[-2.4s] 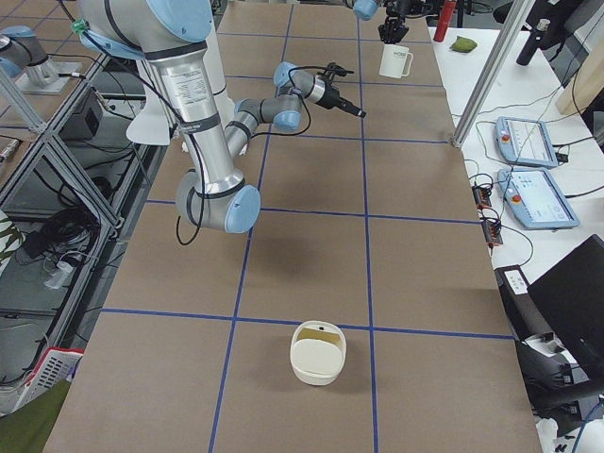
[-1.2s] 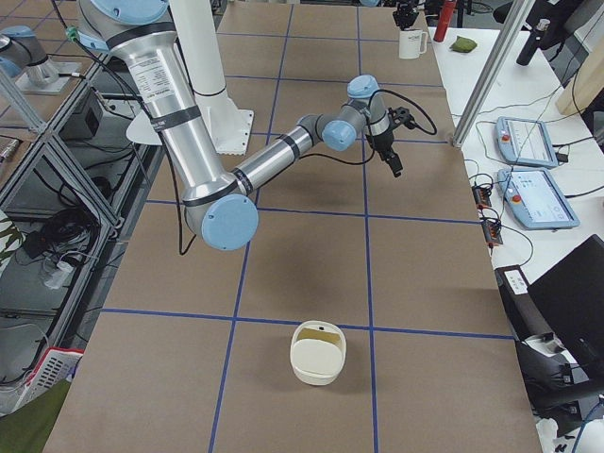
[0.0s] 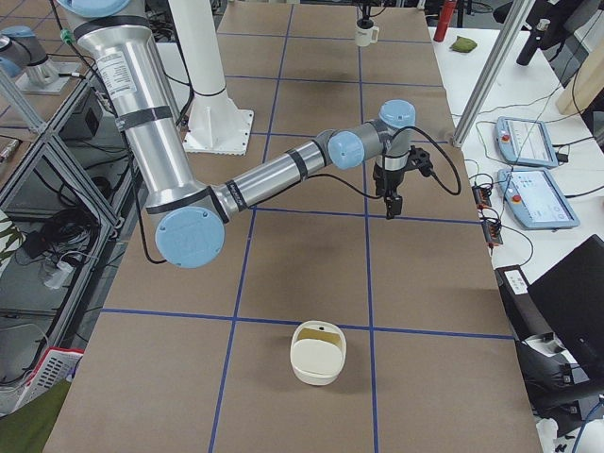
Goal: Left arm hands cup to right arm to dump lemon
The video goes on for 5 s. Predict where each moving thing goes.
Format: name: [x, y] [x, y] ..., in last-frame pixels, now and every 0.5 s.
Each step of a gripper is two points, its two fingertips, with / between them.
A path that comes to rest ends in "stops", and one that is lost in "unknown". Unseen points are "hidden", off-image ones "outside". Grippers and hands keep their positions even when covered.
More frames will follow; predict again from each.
white mug: [365, 34] [352, 37] [342, 41] [339, 46] [336, 50] stops
robot's left gripper: [363, 25]/[363, 26] [342, 29]/[342, 30] [339, 34]/[339, 34] [334, 42]/[335, 42] [330, 43]/[331, 45] [328, 27]/[330, 34] [339, 10]/[340, 18] outside/[344, 6] stops
robot's right gripper: [379, 195]/[390, 217] [369, 208]/[378, 234] [364, 211]/[371, 238] [363, 210]/[370, 238] [363, 213]/[369, 242] [355, 227]/[360, 257] [335, 260]/[340, 292] [323, 281]/[326, 315] [321, 282]/[326, 316] [317, 283]/[320, 318] [312, 288]/[314, 324]

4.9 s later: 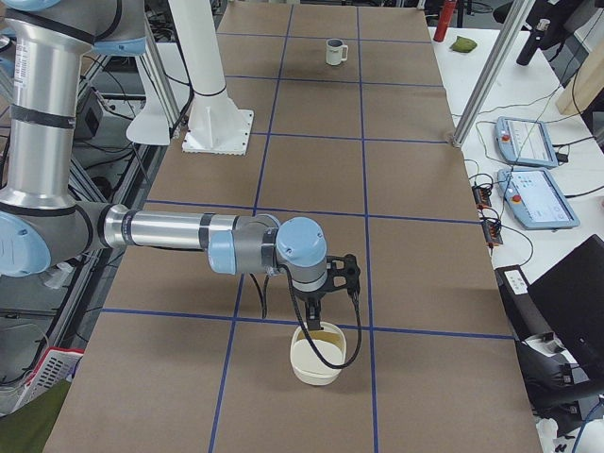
robot's right gripper: [314, 287]/[316, 322] [309, 291]/[311, 326] [303, 294]/[304, 330] [300, 286]/[300, 321] [307, 276]/[307, 310] [317, 274]/[318, 307] [339, 273]/[342, 306] [346, 273]/[350, 307] stops

